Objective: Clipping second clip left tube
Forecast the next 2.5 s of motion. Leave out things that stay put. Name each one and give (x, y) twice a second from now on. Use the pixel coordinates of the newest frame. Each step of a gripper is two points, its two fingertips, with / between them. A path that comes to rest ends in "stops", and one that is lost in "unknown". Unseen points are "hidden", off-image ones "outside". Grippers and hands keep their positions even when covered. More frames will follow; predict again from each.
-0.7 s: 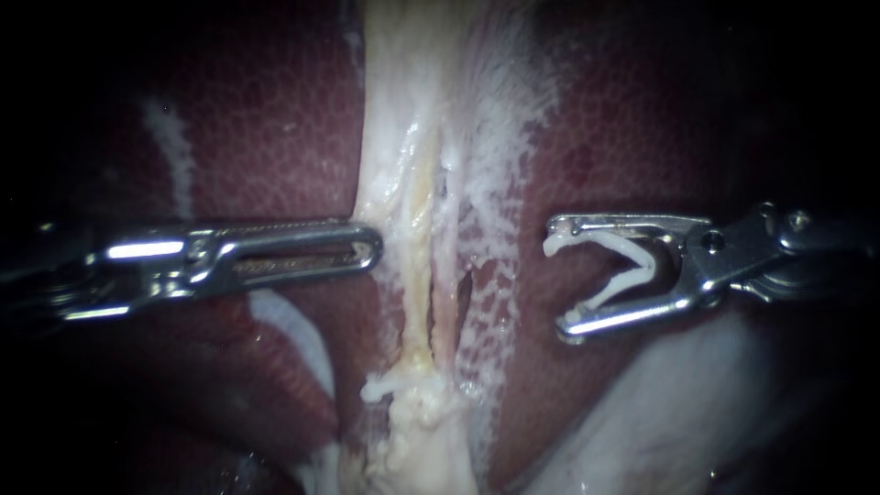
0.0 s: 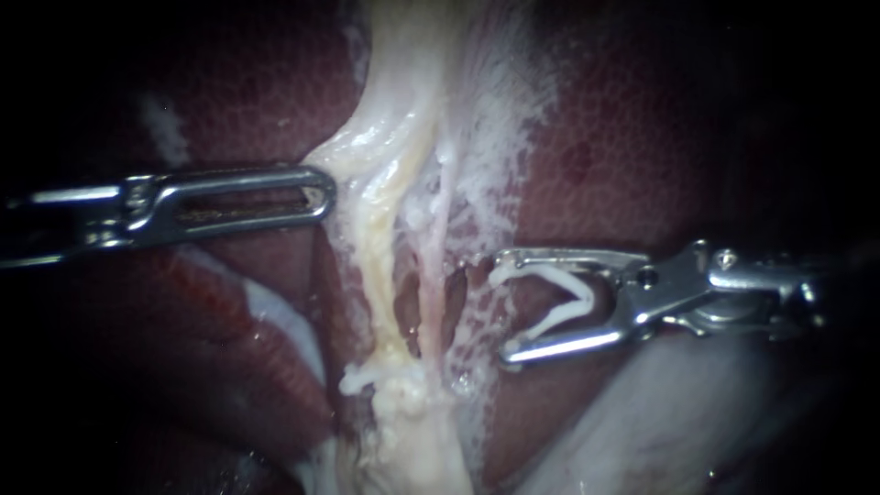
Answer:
white surgical clip: (545, 301) (471, 335) (434, 350) (406, 366) (382, 367) (357, 368)
left gripper: (334, 193)/(326, 182) (330, 199)/(320, 188) (330, 205)/(321, 193) (332, 207)/(322, 194) stops
right gripper: (496, 257)/(503, 357) (428, 295)/(425, 385) (394, 311)/(392, 399) (369, 330)/(365, 415) (343, 332)/(341, 413) (318, 333)/(316, 411)

